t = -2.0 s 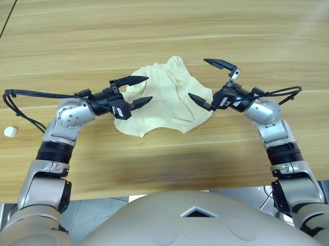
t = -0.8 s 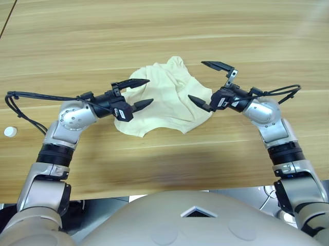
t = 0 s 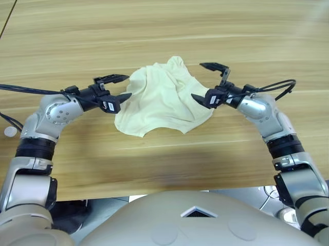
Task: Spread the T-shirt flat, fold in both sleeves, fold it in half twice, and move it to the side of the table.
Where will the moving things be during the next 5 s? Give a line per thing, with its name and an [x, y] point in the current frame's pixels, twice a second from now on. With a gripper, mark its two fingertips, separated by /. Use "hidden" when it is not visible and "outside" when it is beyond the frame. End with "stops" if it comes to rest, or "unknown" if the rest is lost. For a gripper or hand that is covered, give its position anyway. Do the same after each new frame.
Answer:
pale yellow T-shirt: [163, 100] [164, 101] [168, 108] [168, 109] [167, 109] [167, 109] [167, 109] [167, 109] [168, 104] [177, 112] [186, 132]
left gripper: [130, 76]/[132, 93] [133, 100]/[131, 114] [128, 115]/[126, 129] [127, 110]/[126, 125] [118, 104]/[119, 123] [118, 130]/[116, 145] [120, 127]/[116, 144] [121, 133]/[118, 142] [123, 126]/[122, 129] [119, 115]/[117, 120] [107, 113]/[104, 118]
right gripper: [199, 64]/[191, 94] [197, 80]/[194, 106] [220, 83]/[215, 108] [237, 85]/[227, 112] [235, 88]/[221, 121] [209, 120]/[209, 148] [205, 131]/[207, 146] [207, 136]/[209, 142] [212, 122]/[215, 126] [242, 106]/[249, 114] [265, 89]/[276, 102]

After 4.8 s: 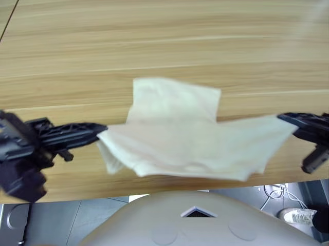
pale yellow T-shirt: [187, 136] [184, 126] hidden hidden hidden [175, 105] [167, 54] [168, 55] [175, 91] [170, 110] [169, 113]
left gripper: [108, 127]/[104, 133] [105, 92]/[103, 95] outside outside outside [123, 135]/[121, 139] outside outside [139, 141]/[137, 145] [131, 154]/[129, 161] [125, 162]/[124, 172]
right gripper: [277, 116]/[291, 132] [247, 49]/[254, 56] outside outside outside [238, 136]/[248, 145] outside outside [217, 130]/[223, 135] [223, 147]/[224, 154] [240, 125]/[233, 151]

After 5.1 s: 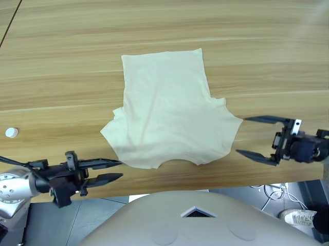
pale yellow T-shirt: [169, 113] [169, 112] [170, 114] [171, 116] [171, 117] [171, 117] [171, 117] [171, 117] [172, 116] [173, 116] [175, 115]
left gripper: [123, 163]/[123, 174] [112, 120]/[113, 127] [103, 119]/[106, 126] [95, 118]/[98, 125] [92, 120]/[94, 127] [95, 124]/[94, 134] [99, 123]/[98, 133] [102, 123]/[101, 131] [108, 122]/[107, 127] [114, 120]/[113, 124] [129, 122]/[128, 125]
right gripper: [244, 119]/[235, 150] [233, 94]/[222, 122] [238, 100]/[227, 127] [244, 106]/[232, 132] [246, 108]/[233, 134] [245, 104]/[231, 132] [244, 104]/[229, 131] [243, 104]/[228, 132] [242, 105]/[228, 132] stops

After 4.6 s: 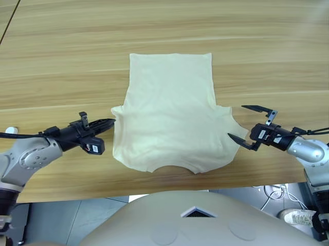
left gripper: [116, 120]/[115, 123] [133, 122]/[132, 126] [150, 125]/[149, 128] [149, 113]/[150, 127] [148, 101]/[151, 126] [148, 101]/[151, 126] [148, 101]/[152, 127] [149, 101]/[153, 127] [151, 99]/[155, 125] [152, 98]/[157, 125] [153, 98]/[158, 125]
right gripper: [241, 106]/[227, 133] [240, 106]/[227, 133] [239, 106]/[226, 133] [248, 113]/[236, 140] [257, 119]/[247, 147] [252, 124]/[246, 142] [246, 128]/[246, 138] [243, 129]/[245, 134] [235, 116]/[238, 121] [210, 120]/[214, 124] [200, 122]/[203, 127]

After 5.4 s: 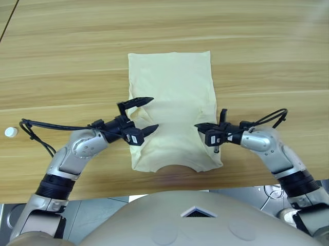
pale yellow T-shirt: [173, 112] [173, 112] [173, 112] [173, 112] [173, 112] [173, 112] [173, 113] [172, 119] [168, 133] [170, 112] [164, 107]
left gripper: [154, 98]/[159, 125] [157, 97]/[164, 127] [151, 117]/[154, 143] [144, 137]/[145, 158] [139, 155]/[137, 171] [139, 163]/[137, 170] [138, 169]/[137, 172] [134, 174]/[134, 177] [133, 167]/[132, 170] [122, 89]/[124, 92] [118, 76]/[120, 78]
right gripper: [194, 125]/[197, 129] [194, 102]/[190, 118] [201, 122]/[199, 136] [208, 143]/[208, 154] [213, 159]/[215, 168] [213, 161]/[215, 166] [213, 163]/[214, 167] [221, 163]/[223, 167] [227, 173]/[230, 177] [217, 79]/[216, 83] [202, 71]/[201, 74]

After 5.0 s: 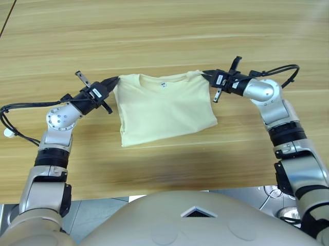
pale yellow T-shirt: [164, 107] [163, 107] [163, 105] [162, 103] [162, 102] [162, 102] [163, 110] [163, 112] [170, 131] [173, 140] [172, 139]
left gripper: [118, 76]/[120, 78] [120, 84]/[122, 86] [95, 61]/[103, 64] [73, 42]/[87, 46] [67, 40]/[82, 44] [72, 40]/[87, 44] [75, 40]/[90, 45] [76, 40]/[91, 45] [77, 40]/[91, 45] [79, 39]/[93, 44] [81, 38]/[95, 44]
right gripper: [202, 71]/[201, 74] [193, 72]/[192, 75] [196, 71]/[191, 84] [197, 83]/[191, 105] [192, 132]/[196, 149] [201, 93]/[201, 111] [198, 125]/[201, 142] [189, 120]/[192, 137] [179, 146]/[184, 166] [158, 131]/[162, 151] [141, 102]/[143, 120]

